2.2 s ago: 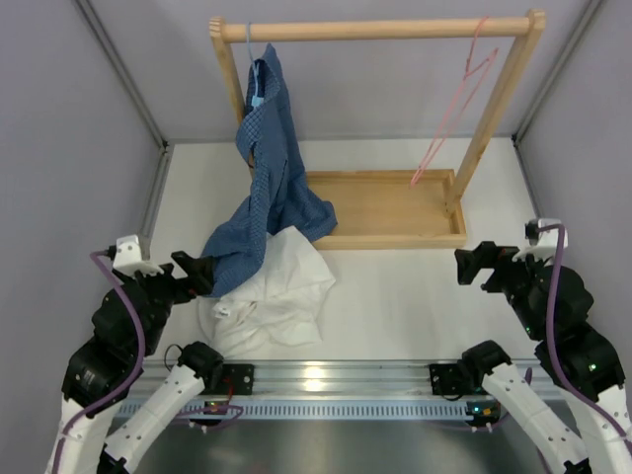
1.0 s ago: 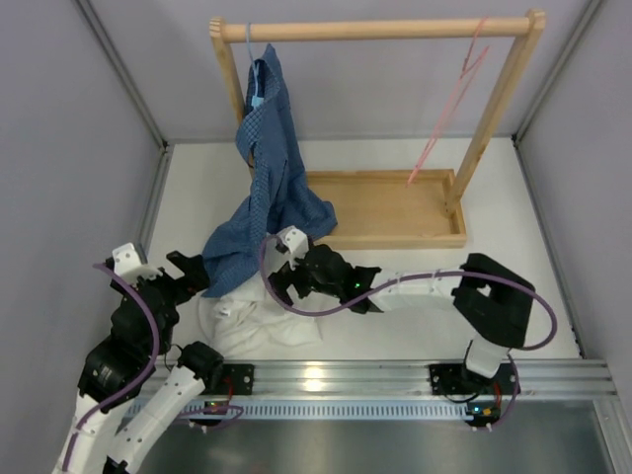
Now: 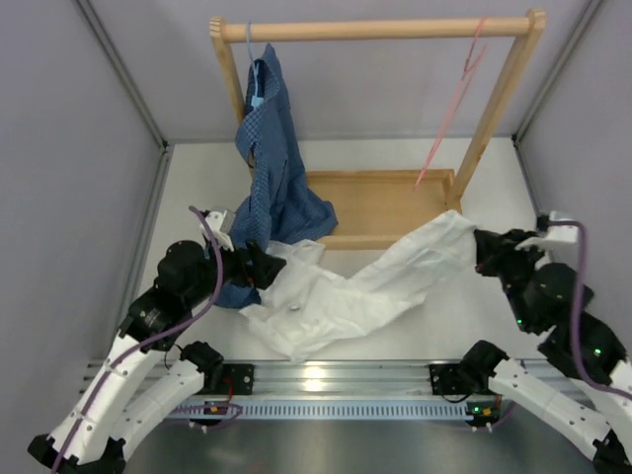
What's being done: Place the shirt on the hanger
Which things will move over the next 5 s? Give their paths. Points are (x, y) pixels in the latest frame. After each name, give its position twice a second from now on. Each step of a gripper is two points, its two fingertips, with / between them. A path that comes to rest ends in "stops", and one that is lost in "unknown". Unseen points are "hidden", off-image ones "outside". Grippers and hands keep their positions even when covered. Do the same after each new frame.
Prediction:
white shirt: (352, 290) (388, 304) (383, 310) (383, 311) (383, 311) (383, 311) (383, 311) (382, 306) (378, 287) (377, 276) (380, 278)
robot's left gripper: (254, 253)/(283, 260) (272, 268)/(298, 277) (307, 314)/(339, 329) (320, 324)/(351, 337) (315, 296)/(349, 308) (314, 290)/(348, 303) (307, 294)/(340, 306) (304, 296)/(337, 309) (324, 263)/(357, 287) (368, 267)/(390, 301) (362, 279)/(382, 308)
robot's right gripper: (477, 229)/(478, 229) (464, 230)/(511, 230) (379, 302)/(404, 290) (388, 294)/(388, 293) (396, 251)/(397, 251) (382, 273)/(403, 265) (381, 295)/(397, 288) (389, 284)/(390, 283) (403, 247)/(404, 246) (427, 253)/(428, 252) (434, 253)/(434, 252)

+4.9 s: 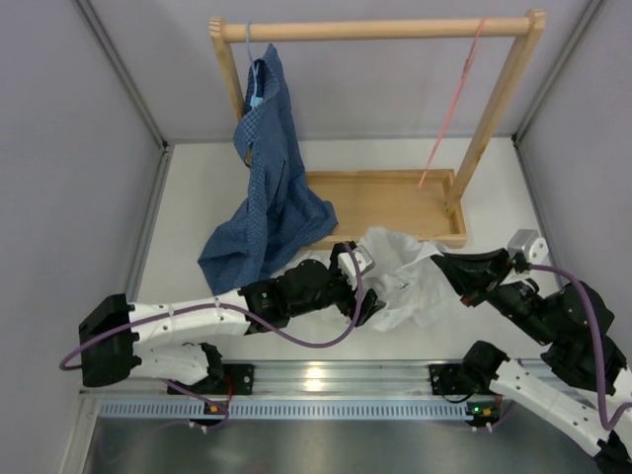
white shirt: (380, 278) (380, 276) (370, 286) (360, 306) (352, 322) stops
robot's left gripper: (363, 272)/(384, 303) (364, 288)/(364, 288) (306, 167)/(306, 167) (335, 220)/(335, 220) (344, 265)/(344, 265) (344, 276)/(344, 276) (345, 273)/(346, 273) (328, 249)/(358, 269) (329, 256)/(348, 267) (337, 263)/(341, 265) (341, 265)/(341, 265)
robot's right gripper: (433, 253)/(433, 253) (430, 253)/(431, 252) (441, 213)/(441, 212) (427, 232)/(428, 232) (405, 285)/(424, 277) (371, 280)/(388, 262) (369, 263)/(371, 260) (390, 245)/(391, 245) (395, 250)/(395, 249) stops

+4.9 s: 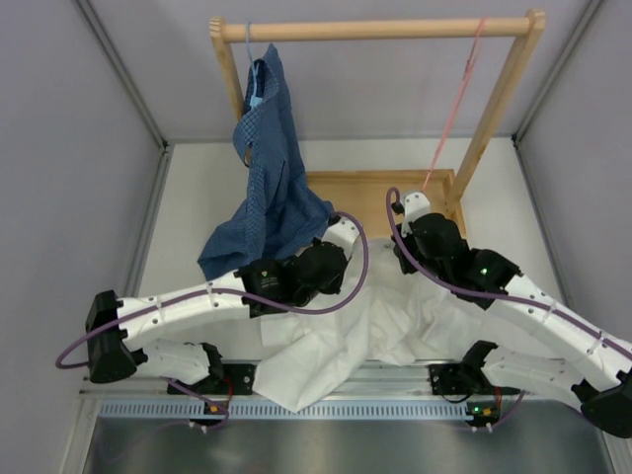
pink wire hanger: (458, 105) (457, 106) (461, 108) (465, 110) (462, 110) (458, 104) (444, 129) (427, 208) (416, 277) (398, 285) (387, 283)
robot's left gripper: (340, 264)/(341, 264) (340, 262)/(340, 262) (332, 292)/(332, 292) (333, 297)/(333, 297) (332, 297)/(332, 297) (331, 294)/(331, 294) (329, 288)/(329, 288) (326, 251)/(326, 251) (326, 249)/(326, 249) (358, 269)/(358, 269) (359, 285)/(359, 285)
robot's right gripper: (396, 249)/(397, 249) (382, 254)/(417, 239) (422, 175)/(469, 175) (459, 144)/(470, 144) (461, 145)/(462, 145) (462, 133)/(463, 133) (460, 141)/(461, 141) (431, 288)/(432, 287) (436, 313)/(437, 312) (414, 309)/(415, 309) (400, 305)/(400, 305)

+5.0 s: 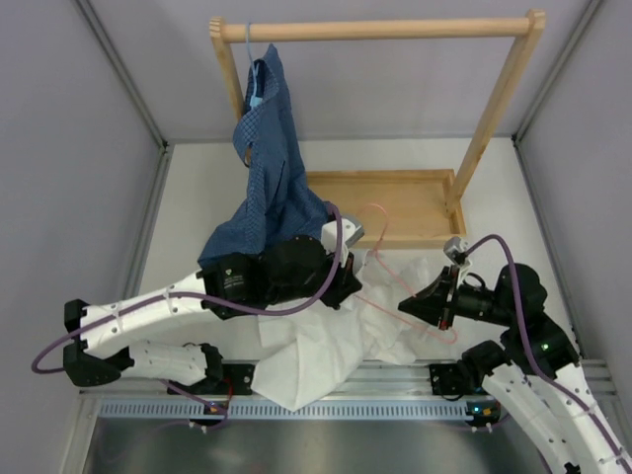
white shirt: (346, 319) (355, 265) (346, 282) (346, 277) (345, 267) (344, 266) (344, 279) (344, 288) (344, 294) stops
pink wire hanger: (387, 283) (426, 242) (393, 275) (393, 252) (401, 248) (404, 252) (397, 266) (396, 282) (395, 293) (395, 294) (393, 286)
robot's left gripper: (360, 285)/(360, 285) (373, 247)/(373, 247) (374, 242)/(374, 242) (398, 272)/(398, 272) (392, 242)/(423, 279) (370, 210)/(385, 263) (394, 222)/(390, 272) (401, 267)/(396, 283) (402, 283)/(397, 293) (409, 283)/(405, 293) (406, 287)/(406, 288)
robot's right gripper: (399, 305)/(399, 305) (438, 275)/(439, 274) (411, 306)/(411, 305) (403, 283)/(403, 282) (416, 282)/(417, 281) (414, 282)/(415, 281) (411, 297)/(411, 296) (410, 314)/(410, 313) (411, 322)/(411, 321) (411, 324)/(411, 323) (414, 339)/(418, 297)

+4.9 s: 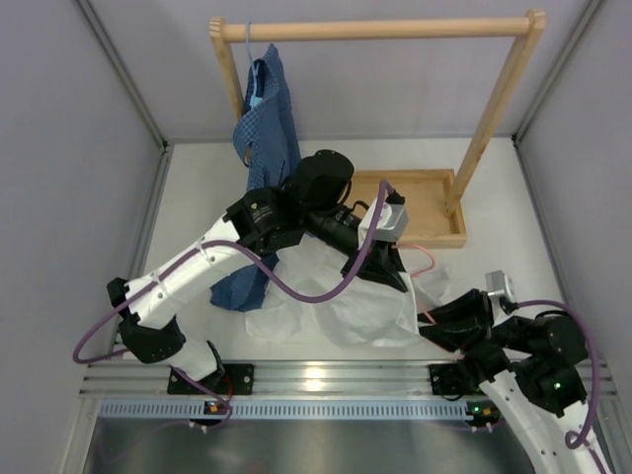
white shirt: (344, 293) (348, 297) (338, 295) (334, 296) (333, 295) (343, 294) (345, 277) (360, 266) (375, 310) (381, 328) (383, 328)
pink wire hanger: (397, 289) (375, 275) (352, 257) (353, 253) (352, 250) (334, 254) (349, 219) (369, 213) (397, 288) (408, 320) (415, 319)
robot's left gripper: (408, 287)/(408, 289) (384, 266)/(384, 267) (357, 240)/(357, 241) (356, 238)/(357, 239) (355, 236)/(355, 237) (337, 240)/(338, 241) (346, 204)/(347, 205) (373, 190)/(374, 191) (412, 278)/(412, 279) (417, 310)/(416, 312) (421, 300)/(418, 313)
robot's right gripper: (412, 326)/(412, 318) (435, 300)/(460, 279) (405, 294)/(419, 289) (399, 284)/(404, 281) (411, 274)/(412, 274) (427, 253)/(428, 252) (417, 269)/(418, 268) (426, 281)/(437, 272) (430, 293)/(442, 266) (417, 282)/(418, 269) (411, 277)/(411, 276)

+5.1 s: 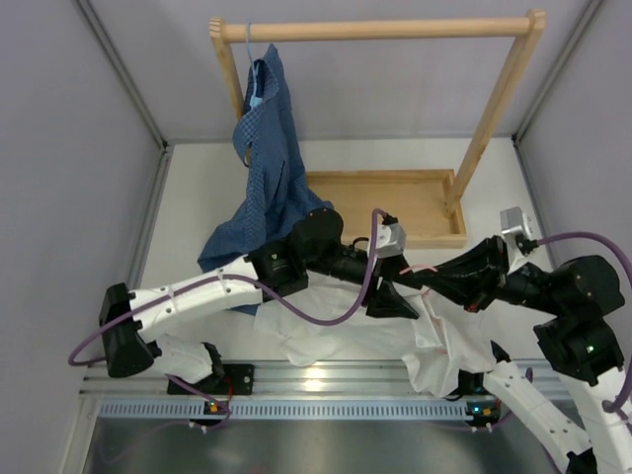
white shirt: (383, 328) (385, 306) (397, 317) (389, 300) (387, 296) (379, 287) (381, 303) (384, 315) (377, 313) stops
pink wire hanger: (417, 319) (442, 296) (449, 306) (445, 292) (435, 284) (435, 272) (423, 287) (418, 302) (413, 295) (409, 302) (406, 305)
robot's left gripper: (422, 286)/(419, 314) (287, 224)/(316, 256) (298, 243)/(328, 268) (300, 235)/(300, 235) (286, 238)/(286, 238) (299, 235)/(327, 240) (378, 251)/(385, 301) (387, 260)/(382, 300) (387, 293)/(386, 294) (374, 298)/(374, 299) (372, 301)/(372, 302)
robot's right gripper: (414, 274)/(414, 273) (448, 248)/(449, 246) (458, 263)/(458, 262) (470, 250)/(471, 249) (469, 247)/(469, 246) (461, 238)/(462, 237) (445, 260)/(445, 259) (441, 283)/(441, 281) (437, 279)/(438, 277) (458, 312)/(471, 283) (451, 331)/(457, 305)

